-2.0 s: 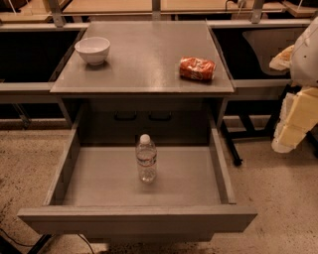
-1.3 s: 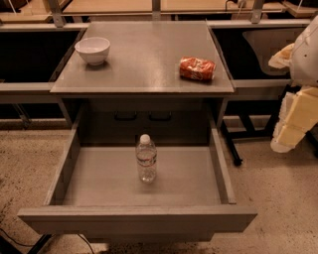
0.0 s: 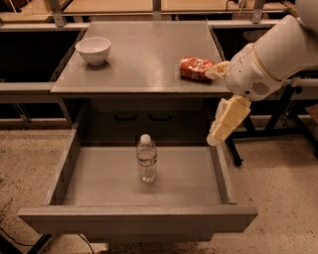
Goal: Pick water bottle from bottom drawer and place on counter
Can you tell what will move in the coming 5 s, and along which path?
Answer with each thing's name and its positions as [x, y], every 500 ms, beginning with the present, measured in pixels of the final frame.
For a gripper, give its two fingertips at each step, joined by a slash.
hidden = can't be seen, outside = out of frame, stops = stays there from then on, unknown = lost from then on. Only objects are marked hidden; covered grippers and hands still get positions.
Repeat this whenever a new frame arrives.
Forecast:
robot gripper: [212, 142]/[207, 74] [198, 142]/[194, 79] [183, 148]/[181, 87] [169, 156]/[168, 98] [161, 159]/[160, 105] [156, 159]/[156, 111] [156, 162]/[155, 116] [157, 166]/[154, 120] [155, 170]/[149, 124] [147, 172]/[140, 123] [142, 172]/[134, 122]

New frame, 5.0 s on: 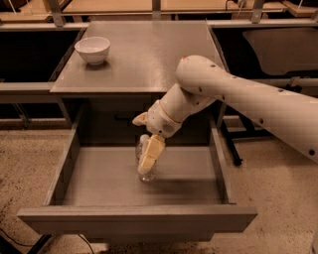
clear plastic water bottle: [147, 159] [147, 159] [147, 159] [149, 158] [156, 151] [166, 139] [176, 122] [175, 106] [169, 92] [163, 78] [159, 69]
robot gripper: [142, 172]/[134, 122] [139, 164]/[134, 126] [137, 152]/[136, 137] [138, 149]/[138, 137] [145, 140]/[145, 128] [154, 126]/[155, 114] [164, 109]/[165, 96] [162, 91]/[163, 78] [155, 75]/[155, 62] [147, 59]/[147, 46] [142, 49]/[142, 36]

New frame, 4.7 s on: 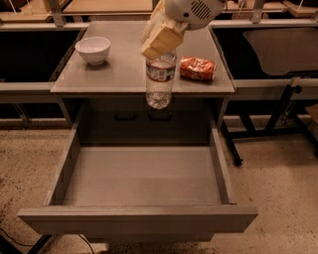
clear plastic water bottle: [161, 73] [158, 67] [154, 60] [152, 59] [152, 59] [154, 59] [157, 57] [158, 54] stops
robot gripper: [145, 54]/[144, 40] [141, 47]/[141, 34] [138, 40]/[139, 29] [136, 40]/[138, 29] [137, 40]/[139, 30] [139, 40]/[141, 30] [142, 37]/[144, 28] [144, 33]/[147, 25] [145, 31]/[149, 23] [147, 30]/[151, 22] [148, 29]/[152, 22]

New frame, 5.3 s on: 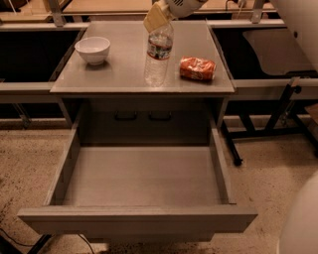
clear plastic water bottle: [159, 52] [162, 51] [165, 50] [165, 48] [166, 50] [167, 52] [169, 54] [174, 55] [175, 55] [173, 54] [171, 53]
robot gripper: [148, 28]/[152, 21] [150, 27]/[156, 21] [152, 26]/[159, 20] [151, 25]/[159, 19] [153, 27]/[160, 21] [155, 29]/[162, 22] [157, 31]/[164, 24] [160, 30]/[168, 23] [161, 29]/[169, 23] [159, 28]/[168, 22] [158, 26]/[167, 21]

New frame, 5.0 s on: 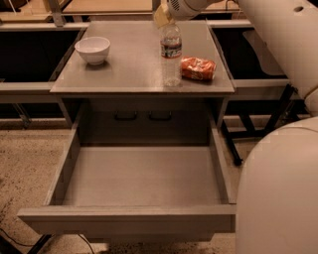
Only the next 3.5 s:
robot gripper: [158, 26]/[167, 21] [158, 24]/[167, 20] [158, 24]/[167, 20] [152, 25]/[172, 18] [137, 27]/[185, 13] [138, 26]/[187, 13] [142, 25]/[192, 12] [151, 25]/[200, 11]

